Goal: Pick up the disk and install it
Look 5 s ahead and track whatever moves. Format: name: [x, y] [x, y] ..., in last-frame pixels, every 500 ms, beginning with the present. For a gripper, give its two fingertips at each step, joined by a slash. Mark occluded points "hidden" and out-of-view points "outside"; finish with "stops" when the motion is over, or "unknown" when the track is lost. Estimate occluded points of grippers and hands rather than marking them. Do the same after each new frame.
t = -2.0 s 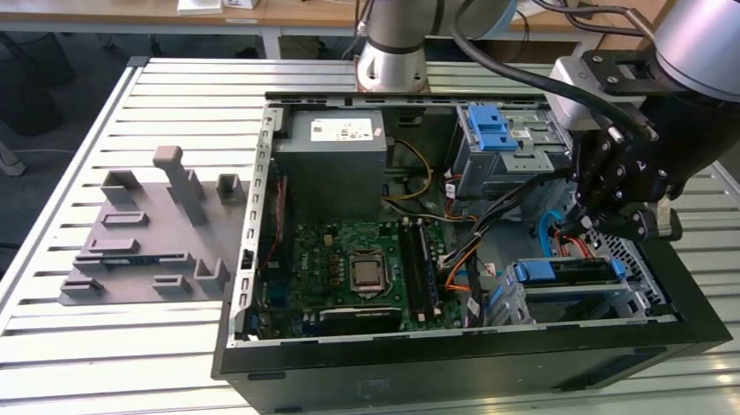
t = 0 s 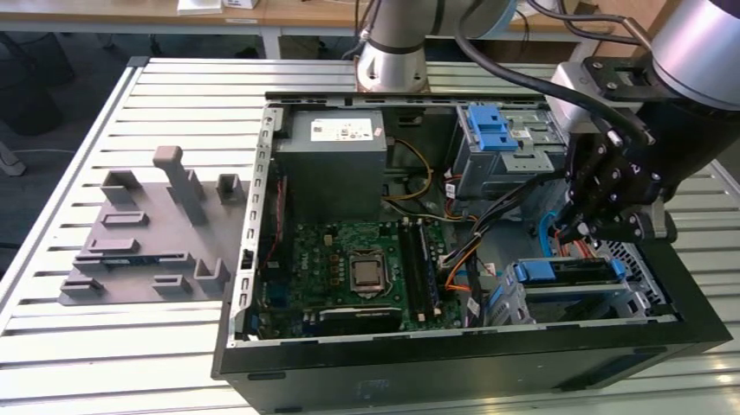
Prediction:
gripper: [566, 223]/[571, 236] [565, 226]/[569, 238] [563, 226]/[565, 231] [563, 229]/[565, 234] [565, 236]/[567, 242] [565, 242]/[567, 248] [565, 245]/[568, 251] [566, 249]/[568, 254] [567, 252]/[570, 257] stops

